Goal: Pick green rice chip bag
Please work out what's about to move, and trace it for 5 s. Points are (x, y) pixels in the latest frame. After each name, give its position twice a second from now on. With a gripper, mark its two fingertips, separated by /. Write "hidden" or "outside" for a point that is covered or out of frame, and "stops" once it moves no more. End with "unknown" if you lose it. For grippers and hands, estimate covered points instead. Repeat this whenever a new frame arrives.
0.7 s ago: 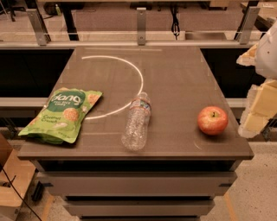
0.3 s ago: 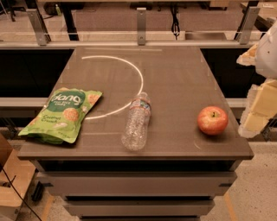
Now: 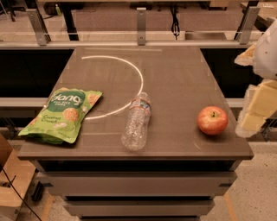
robot gripper: (235, 61)/(241, 134) (207, 64)/(213, 131) (183, 63)/(189, 127) (162, 62)/(167, 124) (131, 65)/(135, 123) (93, 72)/(93, 126) (82, 75)/(82, 128) (85, 75)/(88, 127) (83, 76)/(86, 128) (73, 79)/(79, 128) (68, 85)/(76, 130)

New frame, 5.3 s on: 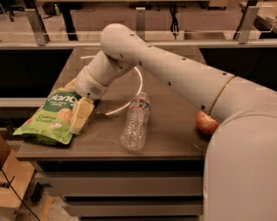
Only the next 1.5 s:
green rice chip bag: (57, 116) (48, 118) (51, 115) (57, 110)
robot gripper: (64, 88)/(74, 132) (62, 94)/(66, 123) (62, 98)/(65, 107) (64, 89)/(68, 97)

